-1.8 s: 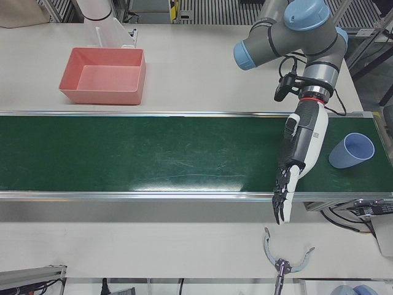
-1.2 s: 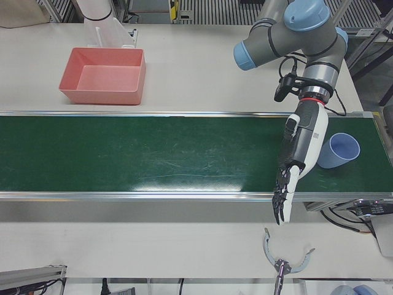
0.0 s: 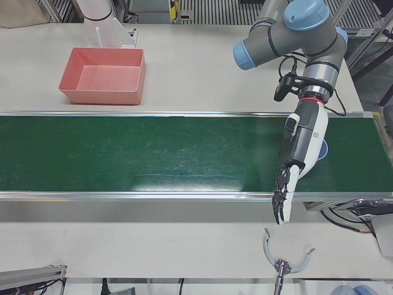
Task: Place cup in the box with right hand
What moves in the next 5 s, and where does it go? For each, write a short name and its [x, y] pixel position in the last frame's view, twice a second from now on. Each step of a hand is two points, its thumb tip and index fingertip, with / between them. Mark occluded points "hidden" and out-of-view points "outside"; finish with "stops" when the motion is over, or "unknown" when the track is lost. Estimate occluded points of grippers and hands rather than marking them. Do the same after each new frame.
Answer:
blue plastic cup: [308, 150] [297, 150] [282, 150] [269, 150] [256, 150] [243, 149] [230, 149] [217, 149] [204, 149] [191, 149] [177, 149]

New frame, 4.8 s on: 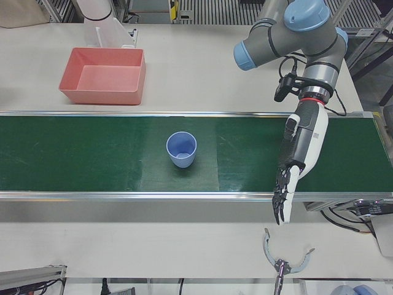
blue plastic cup: [182, 149] [168, 149] [154, 149] [141, 149] [128, 149] [116, 149] [103, 148] [90, 148] [76, 148] [63, 148] [50, 148]

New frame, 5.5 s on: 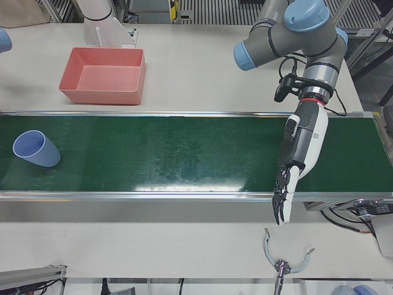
blue plastic cup: [36, 148] [24, 148] [12, 148] [5, 148] hidden hidden hidden hidden hidden hidden hidden

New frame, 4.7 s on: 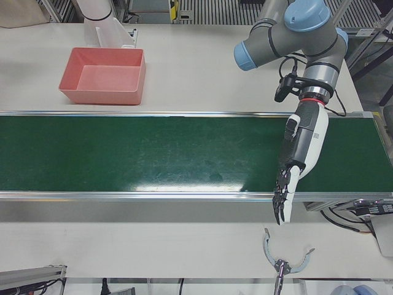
blue plastic cup: hidden hidden [42, 29] [46, 32] [52, 37] [55, 38] [54, 38] [57, 39] [81, 50] [104, 61] [126, 71]
left robot hand: outside outside [41, 18]/[59, 38] [44, 17]/[62, 44] [50, 16]/[68, 54] [54, 16]/[70, 58] [54, 16]/[69, 58] [54, 17]/[69, 57] outside outside outside

